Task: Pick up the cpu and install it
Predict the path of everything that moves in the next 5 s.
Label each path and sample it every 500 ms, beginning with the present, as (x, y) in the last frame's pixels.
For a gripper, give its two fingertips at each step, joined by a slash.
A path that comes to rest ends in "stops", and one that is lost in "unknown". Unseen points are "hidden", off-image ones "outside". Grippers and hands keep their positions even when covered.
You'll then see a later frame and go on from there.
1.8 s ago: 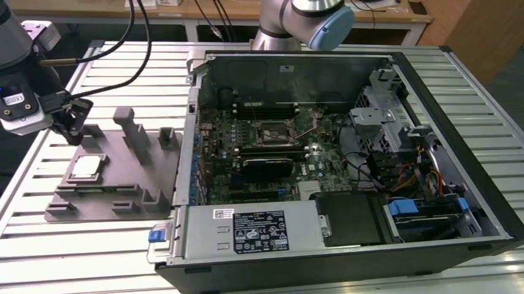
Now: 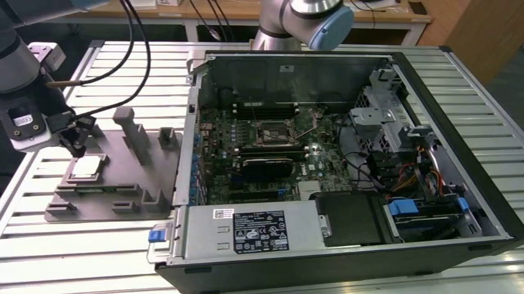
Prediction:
gripper: (85, 157)/(85, 157) (86, 159)/(86, 159) (87, 162)/(87, 162) (88, 165)/(88, 165) (89, 167)/(89, 167) (89, 167)/(89, 167) (92, 168)/(86, 167) (97, 168)/(81, 167) (102, 167)/(74, 166) stops

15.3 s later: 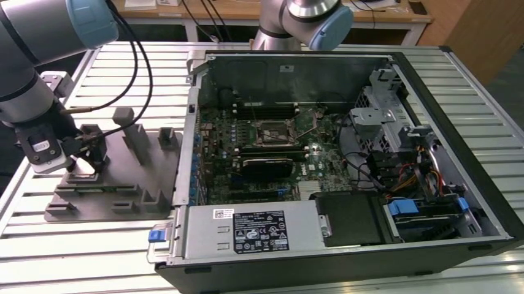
silver CPU chip: (85, 167) (85, 166) (85, 165) (84, 164) (82, 162) (80, 160) (79, 158) (77, 156) (74, 153) (71, 151) (68, 148)
gripper: (102, 172)/(80, 171) (102, 172)/(80, 171) (102, 171)/(79, 171) (101, 170)/(79, 170) (100, 168)/(77, 168) (99, 166)/(75, 166) (97, 165)/(74, 165) (96, 163)/(72, 163) (94, 161)/(70, 161) (92, 158)/(68, 158) (90, 156)/(66, 155)

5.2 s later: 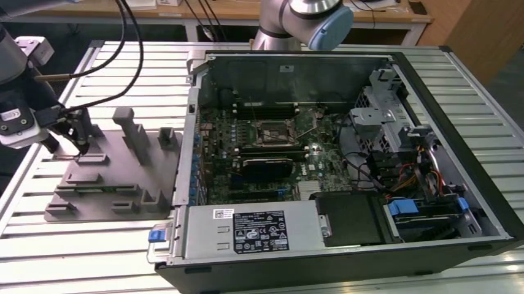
silver CPU chip: (67, 147) (65, 144) (63, 141) (60, 138) (57, 135) (53, 131) (50, 128) (46, 124) (42, 120) (38, 115) (34, 111)
gripper: (89, 154)/(65, 154) (87, 152)/(62, 151) (86, 150)/(60, 149) (84, 147)/(58, 147) (81, 144)/(55, 143) (78, 140)/(52, 140) (75, 136)/(48, 136) (72, 132)/(45, 132) (69, 128)/(41, 127) (66, 124)/(37, 123) (63, 120)/(34, 119)

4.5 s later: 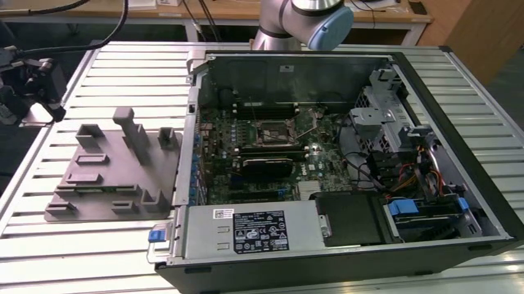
silver CPU chip: (38, 115) (34, 111) (30, 107) (28, 104) (28, 104) (31, 104) (37, 104) (43, 104) (49, 104) (55, 104) (61, 103)
gripper: (66, 124)/(37, 123) (63, 120)/(34, 119) (60, 116)/(30, 115) (58, 113)/(28, 113) (58, 113)/(28, 113) (60, 113)/(31, 113) (65, 113)/(36, 113) (72, 113)/(42, 113) (77, 113)/(48, 113) (83, 113)/(53, 112) (88, 113)/(59, 112)

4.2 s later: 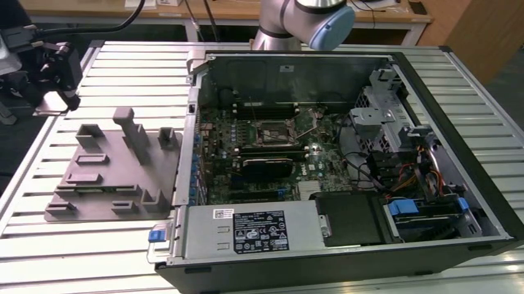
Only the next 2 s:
silver CPU chip: (52, 104) (58, 104) (63, 103) (69, 103) (75, 103)
gripper: (79, 113)/(50, 113) (85, 113)/(55, 112) (90, 113)/(61, 112) (95, 113)/(66, 112) (101, 113)/(71, 112)

